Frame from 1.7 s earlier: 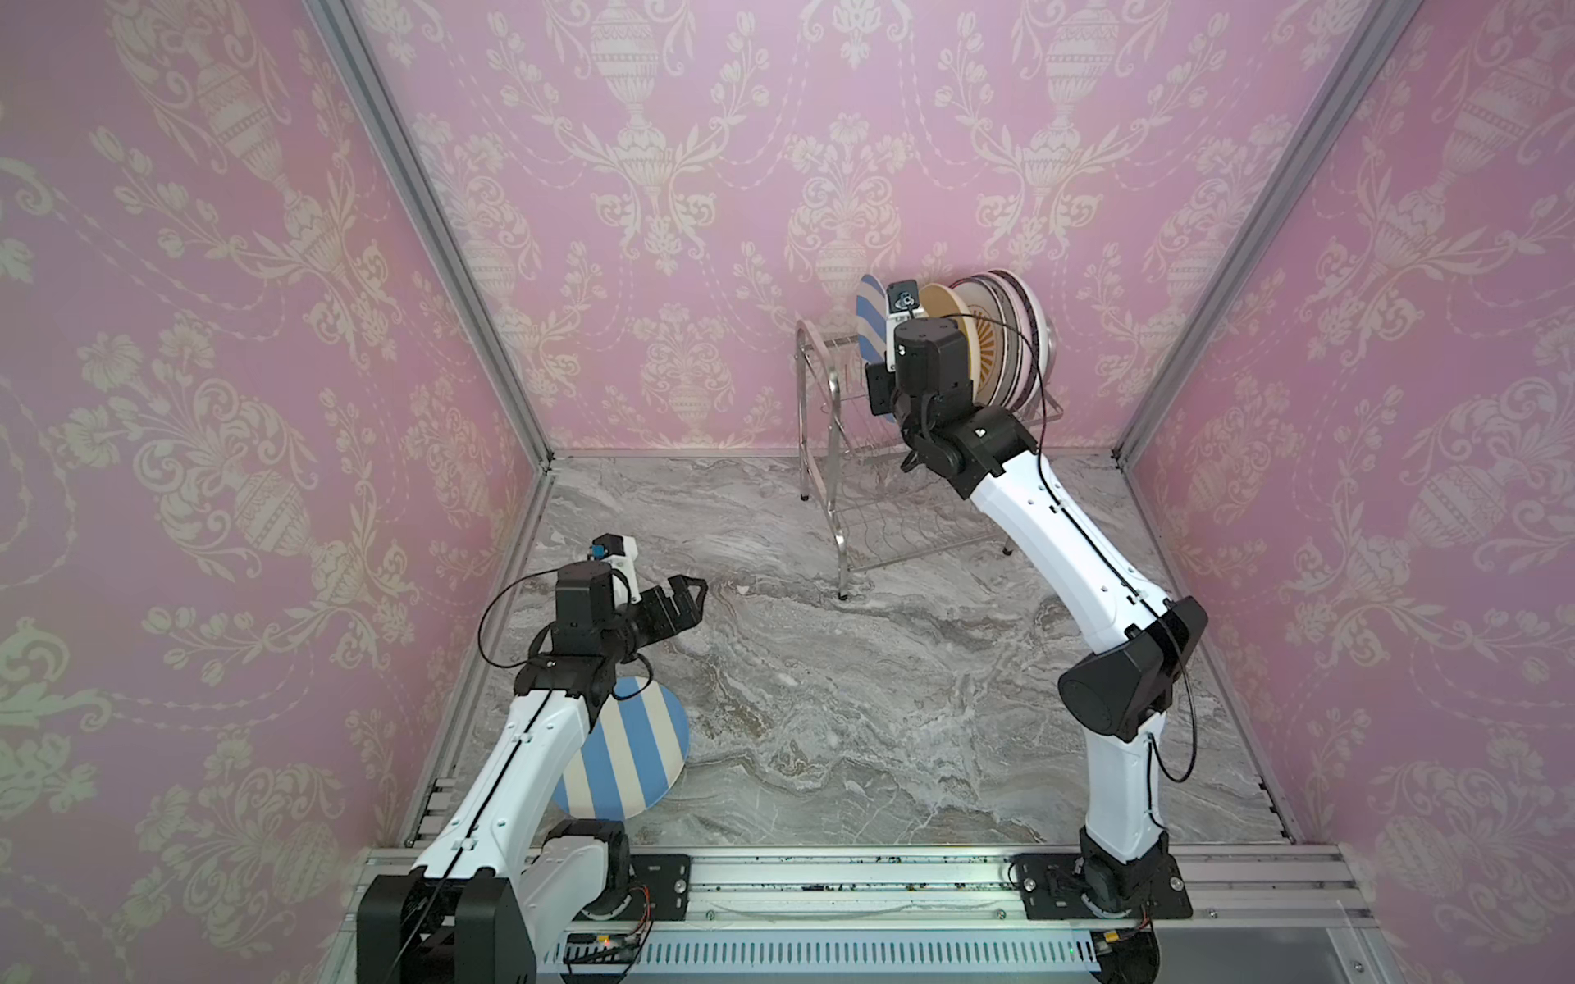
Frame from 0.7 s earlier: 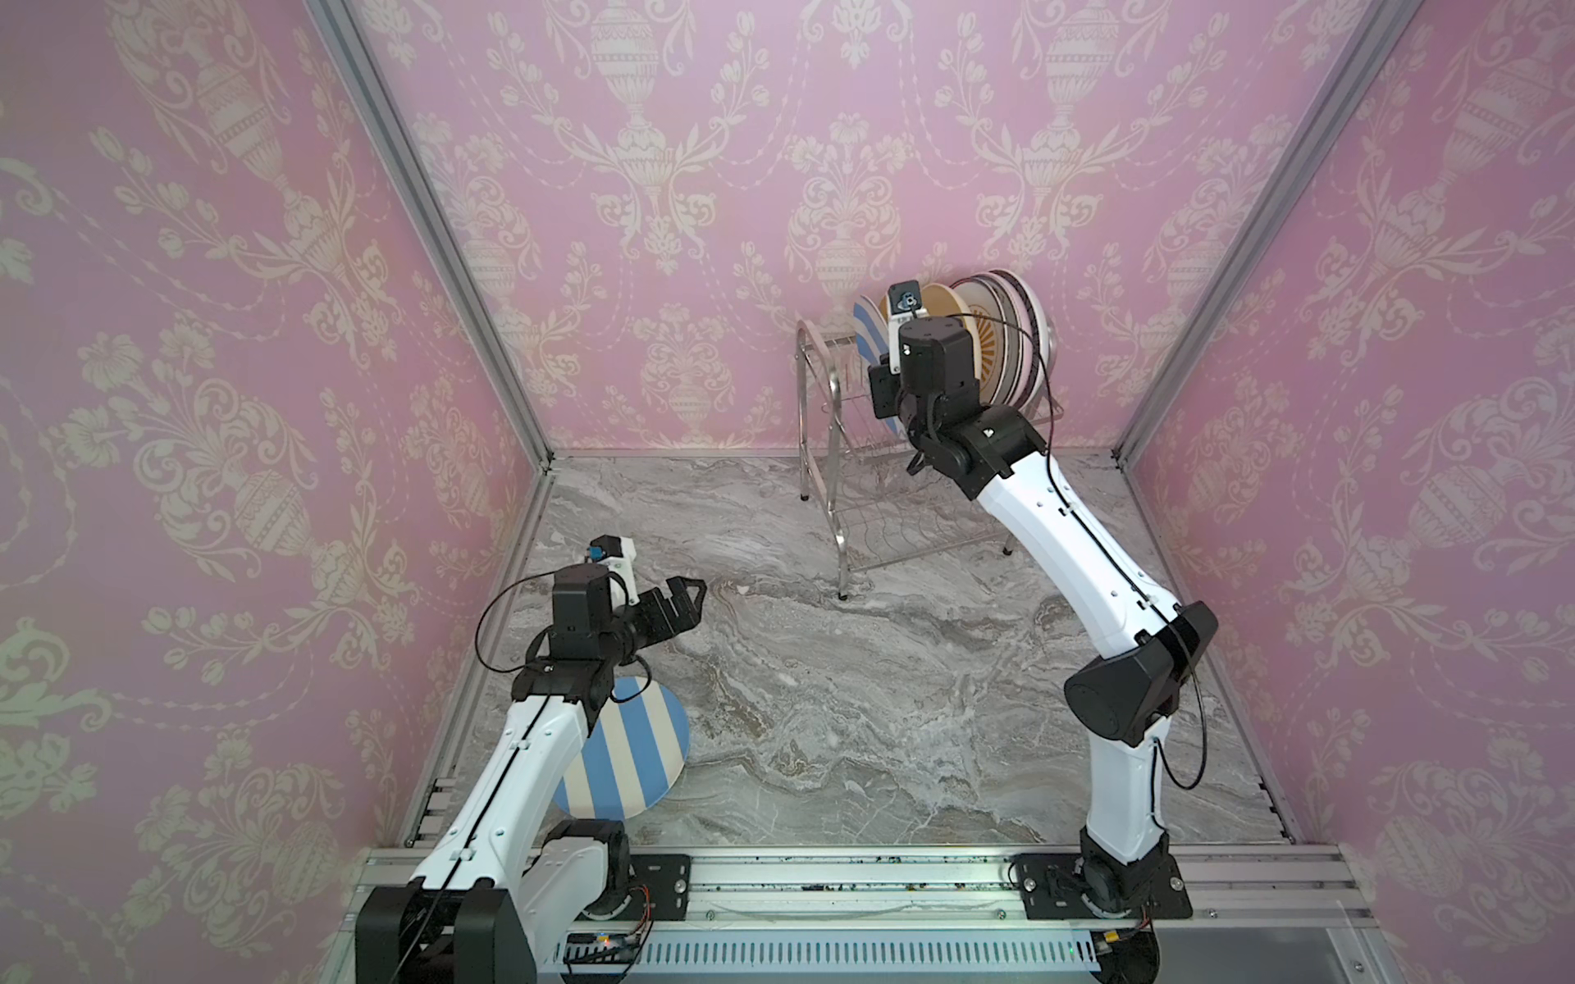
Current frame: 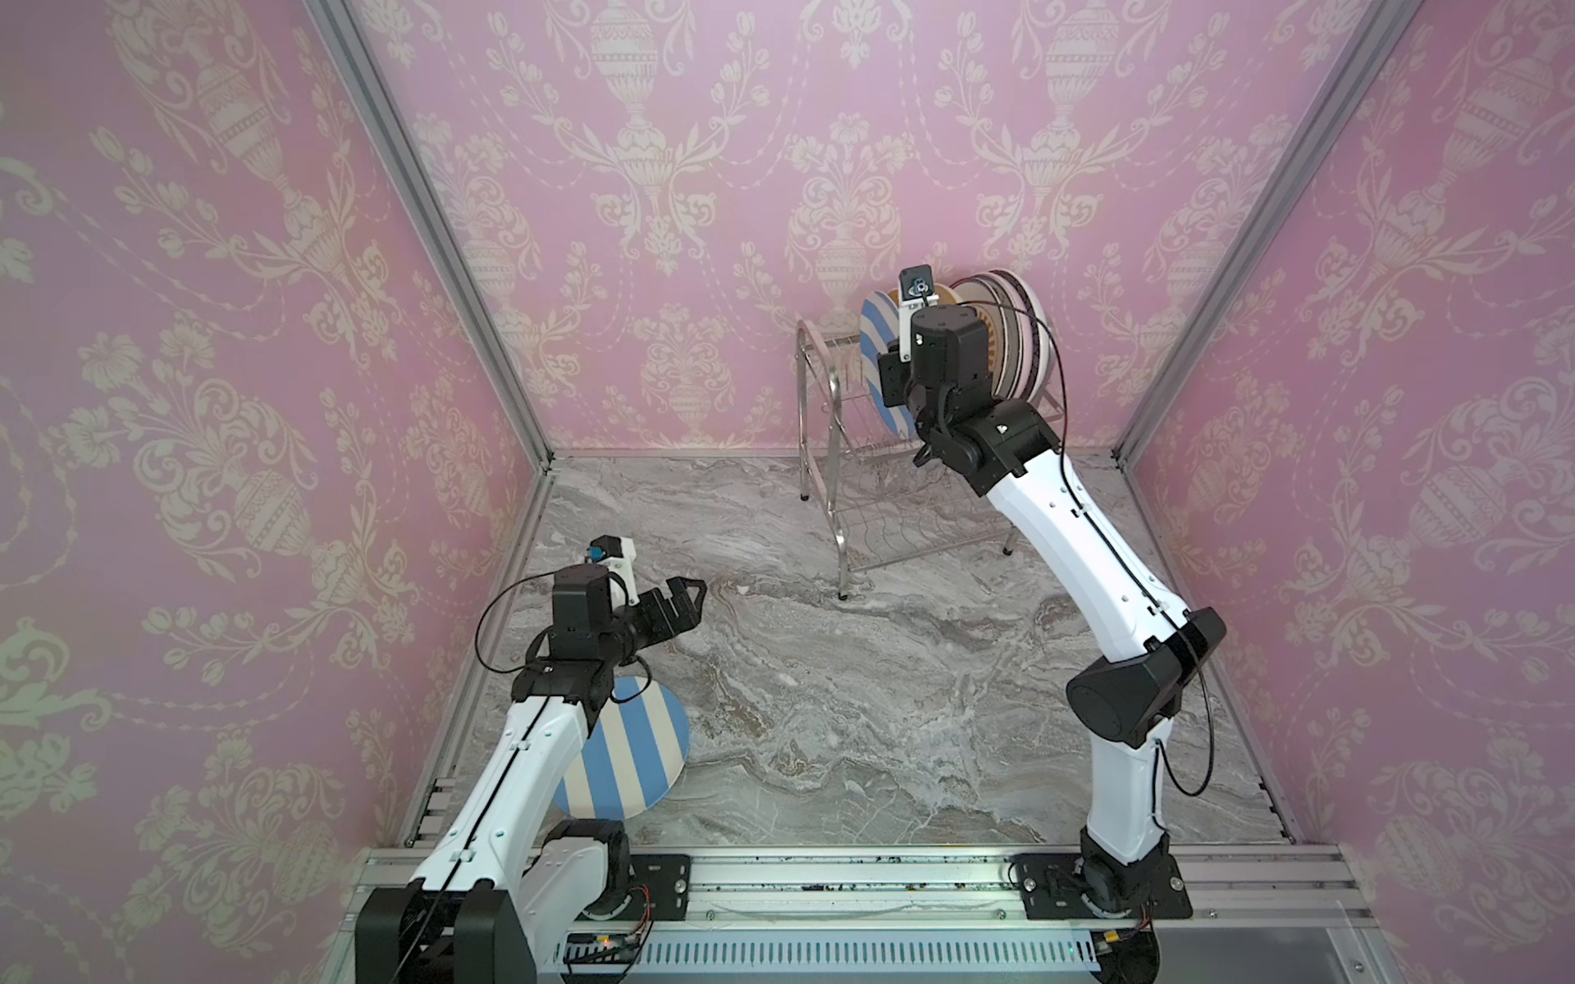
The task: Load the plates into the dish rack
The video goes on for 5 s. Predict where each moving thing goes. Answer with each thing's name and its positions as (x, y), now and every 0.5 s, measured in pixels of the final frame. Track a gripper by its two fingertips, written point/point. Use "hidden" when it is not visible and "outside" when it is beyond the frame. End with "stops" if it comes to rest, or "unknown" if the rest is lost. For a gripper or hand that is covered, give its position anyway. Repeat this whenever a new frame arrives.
robot's left gripper: (654, 605)/(704, 586) (655, 605)/(705, 587) (614, 604)/(672, 581) (522, 659)/(581, 615) (514, 741)/(550, 678) (538, 736)/(568, 675) (541, 739)/(571, 678) (517, 746)/(553, 683) (529, 742)/(564, 682) (547, 730)/(577, 672) (557, 723)/(585, 667)
robot's right gripper: (904, 339)/(925, 335) (906, 339)/(932, 332) (889, 359)/(933, 345) (770, 616)/(800, 595) (698, 706)/(725, 691) (676, 724)/(702, 713) (673, 730)/(699, 720) (663, 732)/(689, 722) stops

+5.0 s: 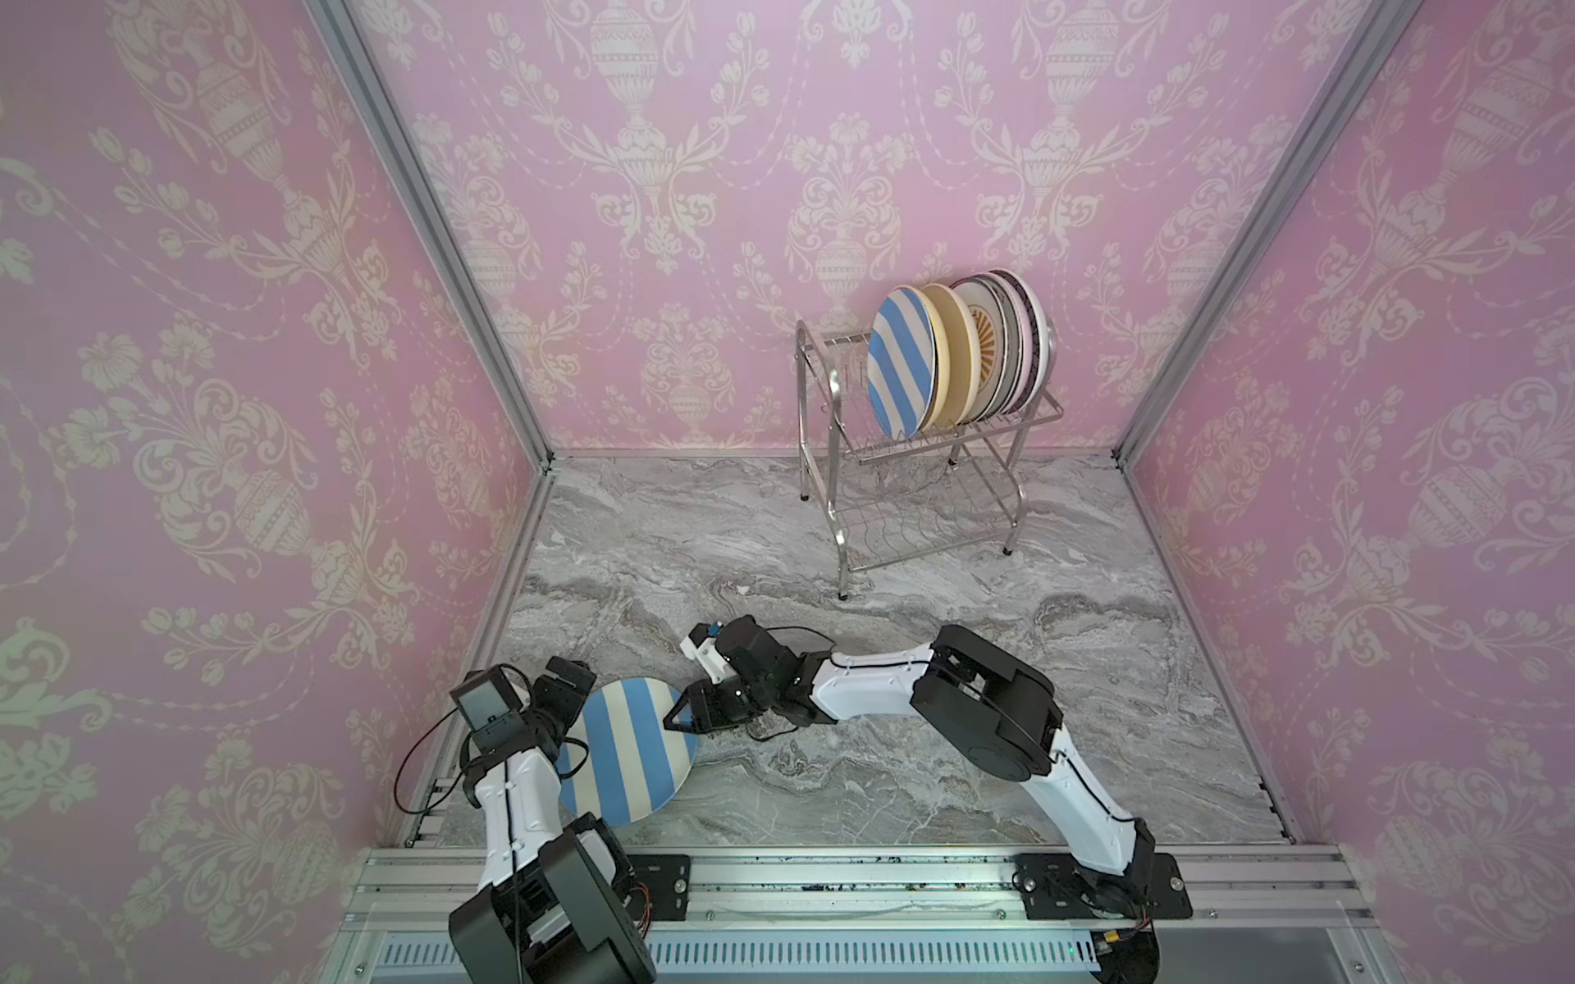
blue and cream striped plate: (625, 750) (631, 742) (681, 696) (821, 615) (930, 504) (926, 396) (894, 355) (877, 343) (868, 340) stops
robot's left gripper: (558, 722)/(586, 666) (565, 718)/(594, 663) (567, 658)/(602, 610) (610, 589)/(653, 556) (676, 543)/(719, 528) (686, 540)/(727, 529) (680, 538)/(723, 530) (682, 548)/(725, 539) stops
robot's right gripper: (664, 724)/(678, 722) (679, 715)/(682, 715) (717, 670)/(718, 670) (853, 602)/(854, 601) (1016, 482)/(1018, 481) (965, 372)/(968, 371) (938, 332)/(940, 331) (909, 330)/(911, 330) (899, 324)/(900, 323) (892, 338)/(894, 337) (894, 339)/(896, 339)

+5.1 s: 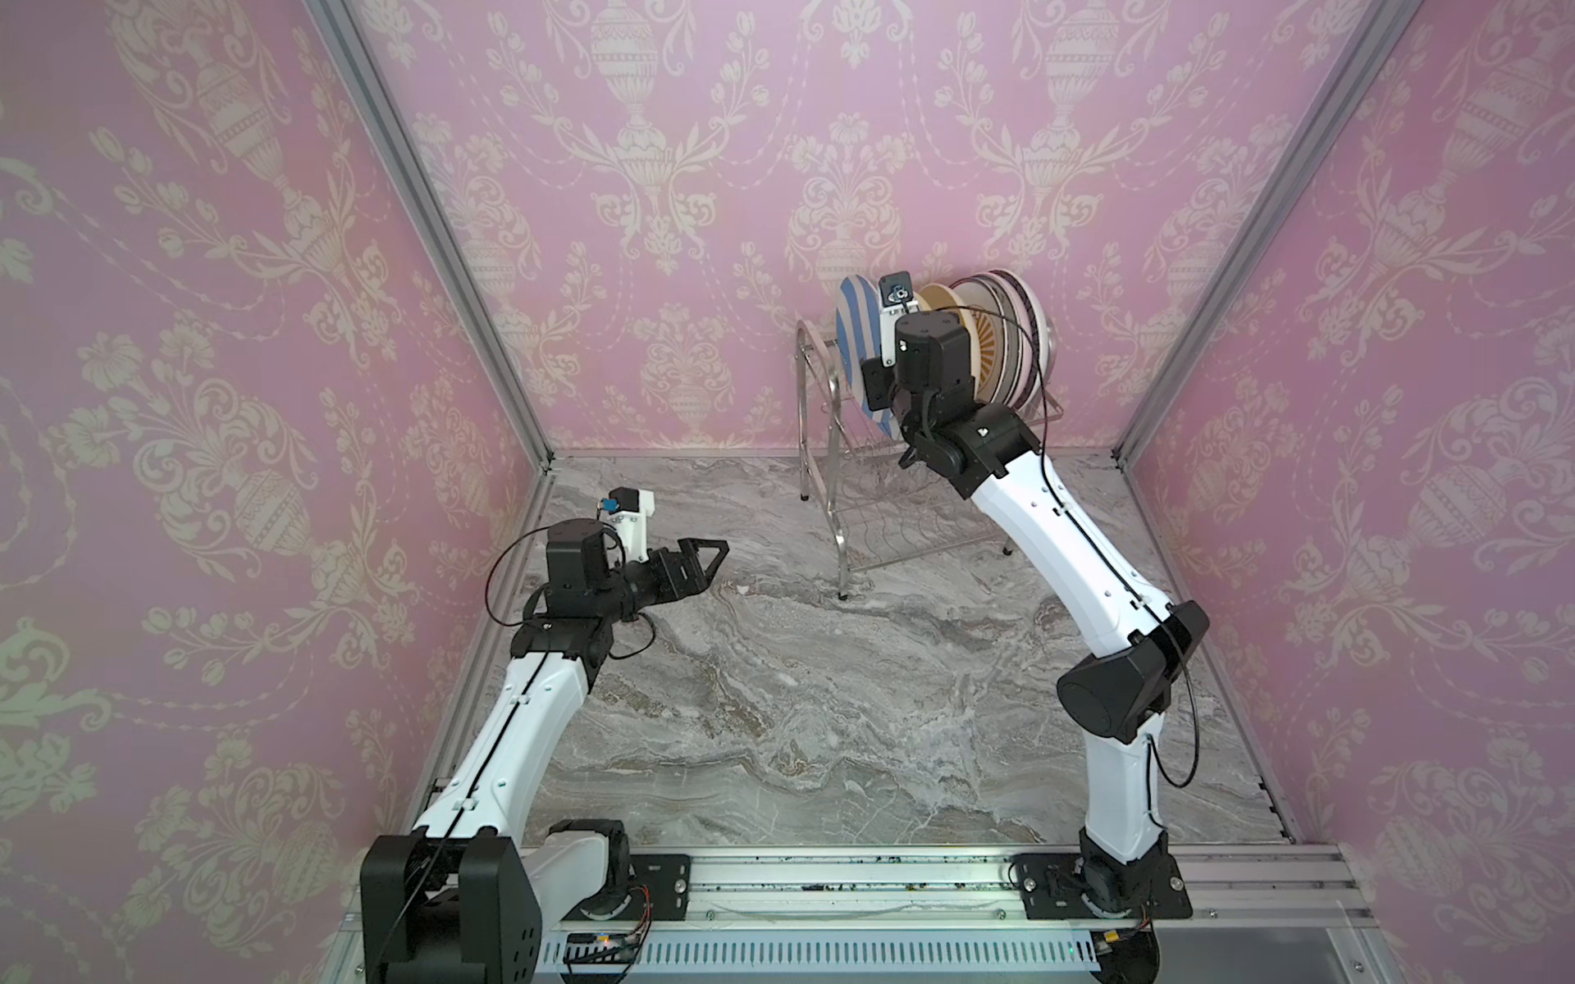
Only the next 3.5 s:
robot's left gripper: (684, 557)/(726, 547) (683, 560)/(726, 550) (680, 562)/(724, 553) (661, 566)/(711, 555) (607, 560)/(669, 546) (575, 620)/(639, 604) (593, 609)/(652, 598) (600, 596)/(658, 588)
robot's right gripper: (893, 340)/(895, 340) (891, 349)/(899, 347) (886, 351)/(909, 345) (898, 339)/(943, 328) (1001, 451)/(1058, 442) (1022, 609)/(1090, 610) (1007, 600)/(1070, 601) (1008, 588)/(1068, 591)

